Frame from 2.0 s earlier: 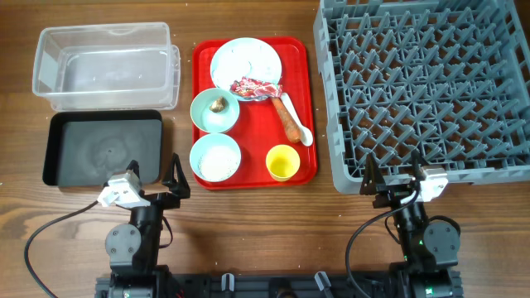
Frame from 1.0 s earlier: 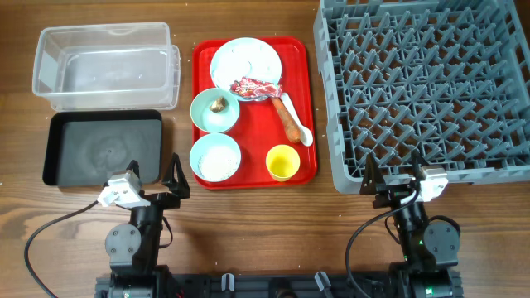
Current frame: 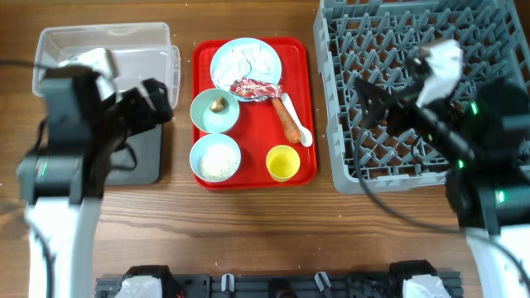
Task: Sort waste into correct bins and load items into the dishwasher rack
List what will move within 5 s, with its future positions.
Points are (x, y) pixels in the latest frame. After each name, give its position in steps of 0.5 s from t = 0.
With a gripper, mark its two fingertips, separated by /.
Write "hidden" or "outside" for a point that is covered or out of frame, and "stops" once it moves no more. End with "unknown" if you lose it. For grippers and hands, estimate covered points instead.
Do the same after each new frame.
green bowl: (214, 111) (214, 111) (214, 111) (165, 124) (116, 138) (91, 133) (121, 97) hidden (215, 111) stops
brown food scrap: (218, 104) hidden hidden hidden hidden hidden hidden (75, 137) stops
light blue bowl: (215, 157) (215, 157) (215, 157) (215, 157) (215, 157) (215, 157) (215, 157) (215, 157) (215, 157) (216, 160) (188, 157)
white rice: (217, 163) (217, 163) (217, 163) (217, 163) (217, 163) (217, 163) (217, 163) (217, 163) (217, 163) (217, 168) (188, 165)
robot's left gripper: (119, 103)/(165, 88) (199, 106)/(237, 100) (239, 113)/(250, 115) (237, 86)/(237, 86) (101, 111)/(101, 111) (85, 112)/(85, 112) (111, 104)/(111, 104) (241, 107)/(242, 107) (209, 110)/(250, 113) (234, 159)/(244, 158) (245, 155)/(245, 155)
robot's right gripper: (356, 79)/(404, 60) (335, 95)/(371, 88) (339, 97)/(368, 93) (340, 101)/(367, 96) (340, 104)/(367, 100) (340, 110)/(367, 106) (341, 109)/(368, 105) (344, 109)/(371, 106) (344, 112)/(372, 109) stops

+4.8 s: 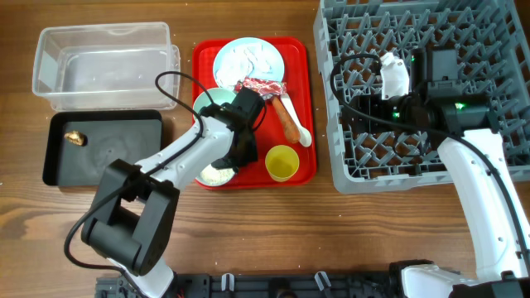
light blue bowl: (214, 162) (148, 149) (115, 132) (101, 116) (103, 117) (165, 117) (204, 143) (220, 162) stops
white rice: (216, 171) (145, 155) (115, 152) (108, 154) stops
robot's left gripper: (238, 162)/(238, 162) (192, 133)/(193, 133) (117, 119)/(117, 119) (91, 105)/(91, 105) (91, 104)/(91, 104) (160, 99)/(160, 99) (251, 162)/(252, 162) (233, 162)/(255, 170) (231, 110)/(267, 115) (229, 43)/(266, 53) (241, 69)/(258, 71)

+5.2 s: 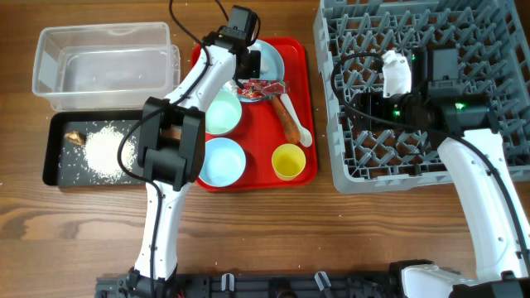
crumpled white napkin: (238, 68) (236, 59) (232, 43) hidden (108, 72) stops
red wrapper: (260, 88) (264, 84) (262, 84) (262, 84) (262, 84) (262, 85) (261, 83) (259, 66) (240, 58) (236, 58) hidden
robot's left gripper: (247, 70)/(247, 70) (245, 24)/(245, 24) (197, 25)/(197, 25) (80, 48)/(113, 29) (105, 46)/(129, 32) (221, 51)/(254, 65) (235, 71)/(263, 87) (249, 78)/(249, 78) (225, 41)/(225, 41) (233, 64)/(255, 64) (230, 66)/(245, 65)

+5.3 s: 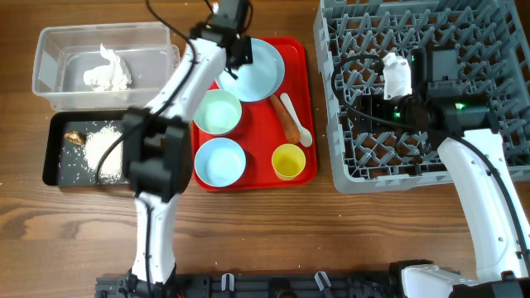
carrot: (287, 120) (287, 120) (287, 120) (287, 120) (286, 121) (251, 112) (179, 106) (117, 151) (118, 154) stops
robot's left gripper: (235, 54)/(235, 54) (112, 61)/(148, 45) (183, 48)/(224, 49) (262, 93)/(300, 92) (273, 112)/(293, 109) (280, 106)/(283, 105) (171, 88)/(175, 86) (100, 143)/(102, 140) (107, 168)/(129, 136) (149, 96)/(187, 85) (155, 103)/(196, 92)
robot's right gripper: (349, 113)/(379, 110) (349, 113)/(379, 110) (349, 113)/(379, 110) (350, 112)/(379, 111) (351, 111)/(381, 111) (352, 112)/(382, 112) (352, 112)/(383, 112) (352, 117)/(384, 117) (352, 117)/(384, 116) (351, 110)/(384, 110) (252, 77)/(278, 75)

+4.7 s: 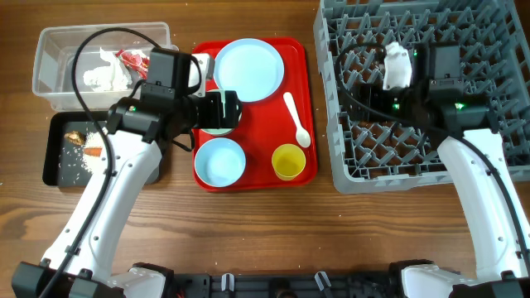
green bowl: (217, 113) (217, 113) (219, 113) (224, 108) hidden hidden (344, 45) (344, 45) hidden (344, 45) (344, 45)
light blue bowl: (220, 162) (220, 162) (220, 162) (220, 162) (220, 162) (220, 162) (220, 162) (220, 162) (283, 74) (358, 68) (380, 69)
carrot: (108, 153) (118, 155) stops
robot's left gripper: (199, 105)/(239, 106) (119, 108)/(159, 90) (113, 113)/(153, 94) stops
robot's right gripper: (342, 98)/(370, 97) (236, 97)/(259, 98) (239, 116)/(248, 117) (266, 69)/(266, 69) outside (362, 17)/(367, 13) (300, 43)/(326, 18) (227, 165)/(248, 161) (270, 106)/(270, 106) (395, 67)/(396, 67) (392, 65)/(392, 65)

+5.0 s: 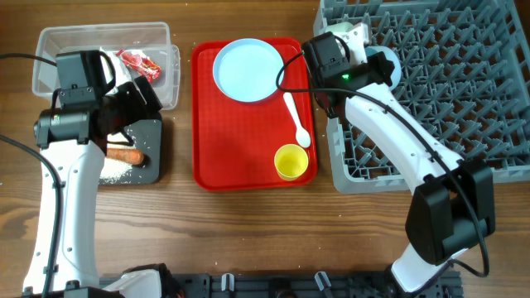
light blue bowl: (380, 69) (382, 71) (383, 73) (384, 74) hidden hidden (353, 105) stops
light blue plate: (248, 70) (248, 70) (248, 70) (248, 70) (248, 70) (248, 70) (248, 70) (248, 72) (253, 73) (277, 46) hidden
robot's right gripper: (392, 65)/(392, 65) (396, 67)/(397, 67) (402, 59)/(402, 59) (352, 78)/(362, 62) (307, 91)/(342, 60) (243, 98)/(275, 79) (243, 55)/(271, 48) (274, 77)/(289, 79) (281, 82)/(281, 82) (332, 28)/(332, 28) (455, 32)/(456, 32)

